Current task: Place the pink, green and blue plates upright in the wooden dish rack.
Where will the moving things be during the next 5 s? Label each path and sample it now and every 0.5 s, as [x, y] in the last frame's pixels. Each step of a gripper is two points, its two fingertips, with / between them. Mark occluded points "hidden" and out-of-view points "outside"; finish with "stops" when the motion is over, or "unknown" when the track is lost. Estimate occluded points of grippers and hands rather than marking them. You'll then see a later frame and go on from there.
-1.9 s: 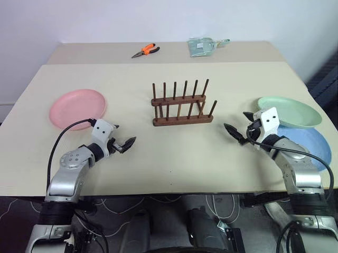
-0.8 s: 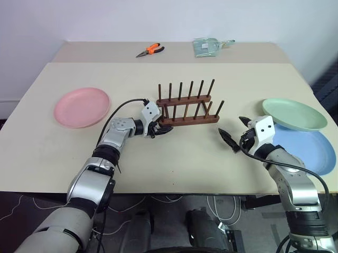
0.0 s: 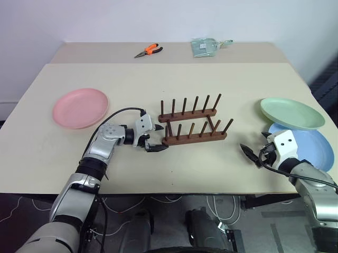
wooden dish rack: [193, 124] [196, 124] [191, 108] [193, 107] stops
pink plate: [80, 108] [84, 108] [81, 111] [82, 108] [83, 106] [116, 68] [178, 56] [201, 54] [233, 42] [231, 65] [227, 82]
left gripper: [169, 147]/[164, 128] [173, 158]/[172, 152] [167, 127]/[162, 124] [114, 119]/[110, 122] [74, 115]/[72, 119] [92, 73]/[93, 78] [148, 52]/[146, 55] [136, 29]/[118, 36] [164, 105]/[149, 91] [184, 136]/[174, 117] [189, 143]/[179, 123]
right gripper: [240, 144]/[261, 132] [215, 150]/[217, 148] [212, 127]/[215, 124] [203, 134]/[214, 124] [197, 139]/[212, 123] [204, 116]/[222, 95] [197, 86]/[203, 84] [203, 81]/[206, 83] [220, 69]/[225, 68] [222, 83]/[227, 82] [228, 87]/[242, 80]

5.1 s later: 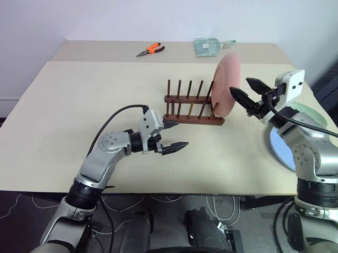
green plate: [295, 116] [292, 113] [250, 92] [208, 71] [196, 70] [204, 74] [202, 87] [198, 86] stops
blue plate: [303, 150] [300, 148] [301, 148] [302, 148] [302, 148] [302, 147] [303, 148] [300, 147] [304, 144] [302, 46] [171, 41]
left gripper: [189, 143]/[178, 123] [192, 147]/[183, 127] [182, 138]/[172, 120] [172, 130]/[160, 113] [168, 129]/[155, 113] [170, 130]/[157, 113] [172, 131]/[159, 113] [178, 133]/[167, 115] [185, 137]/[174, 118] [170, 125]/[159, 108] [152, 123]/[138, 109]
right gripper: [230, 87]/[246, 79] [283, 120]/[292, 111] [244, 97]/[252, 91] [205, 73]/[211, 72] [191, 68]/[197, 68] [199, 69]/[205, 70] [202, 40]/[221, 32] [265, 115]/[285, 115] [278, 131]/[284, 129] [291, 27]/[298, 26] [173, 8]/[180, 8]

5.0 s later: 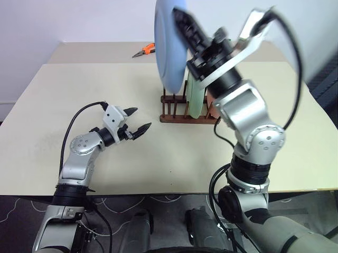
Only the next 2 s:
blue plate: [171, 41] [170, 72] [169, 86] [174, 86] [168, 85]
left gripper: [152, 123]/[138, 109] [148, 126]/[135, 112] [149, 128]/[136, 114] [151, 129]/[137, 115] [136, 133]/[123, 121]
right gripper: [173, 8]/[180, 8] [167, 47]/[173, 47] [164, 43]/[171, 43] [269, 36]/[292, 33] [242, 126]/[258, 119]

